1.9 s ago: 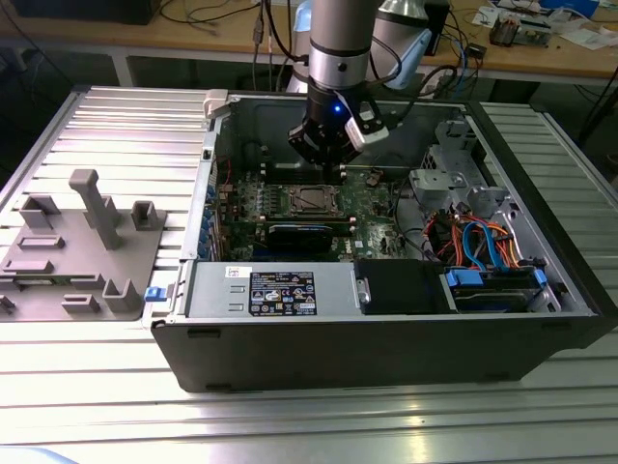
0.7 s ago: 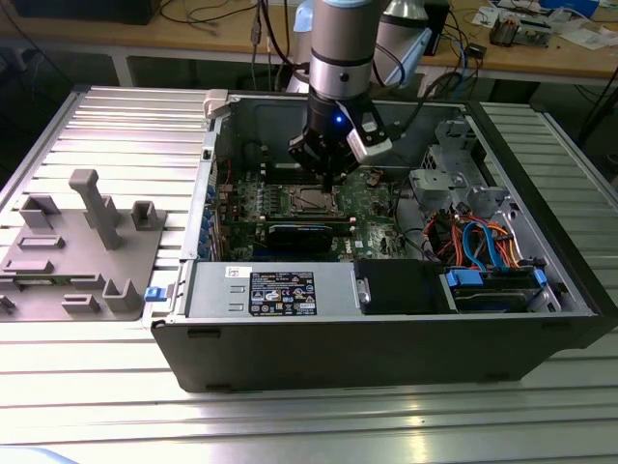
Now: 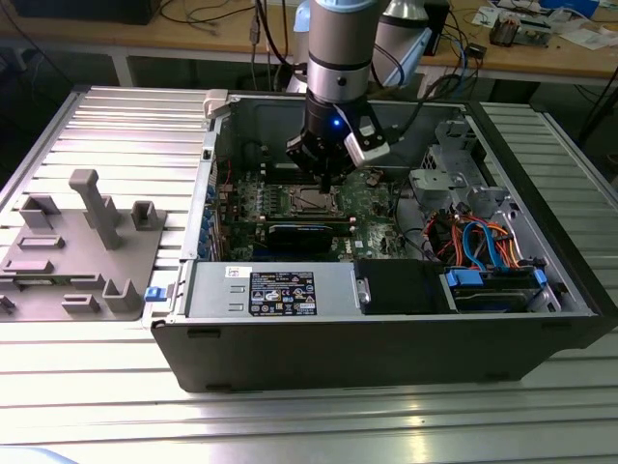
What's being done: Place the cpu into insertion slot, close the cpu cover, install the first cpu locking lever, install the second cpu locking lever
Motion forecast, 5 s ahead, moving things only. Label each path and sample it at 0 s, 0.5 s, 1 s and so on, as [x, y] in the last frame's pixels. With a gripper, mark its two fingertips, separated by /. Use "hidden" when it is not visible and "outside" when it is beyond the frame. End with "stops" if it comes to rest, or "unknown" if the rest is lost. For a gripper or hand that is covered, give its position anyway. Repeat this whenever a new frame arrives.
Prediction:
gripper: [325, 189]/[325, 189] [325, 193]/[325, 193] [322, 195]/[322, 195] [320, 198]/[319, 198] [316, 202]/[316, 202] [314, 203]/[313, 203] [308, 204]/[308, 204] stops

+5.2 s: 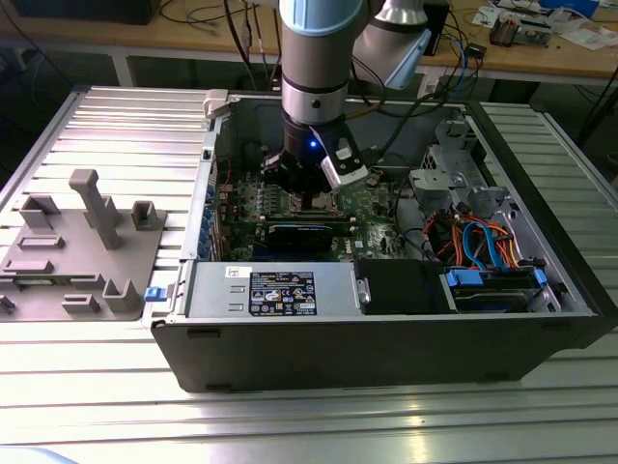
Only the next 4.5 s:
gripper: [308, 206]/[307, 206] [303, 207]/[302, 207] [301, 211]/[301, 211] [300, 211]/[300, 211] [300, 211]/[300, 211] [300, 211]/[300, 211] [300, 211]/[300, 211] [298, 212]/[298, 212] [296, 213]/[295, 213] [293, 213]/[293, 213]

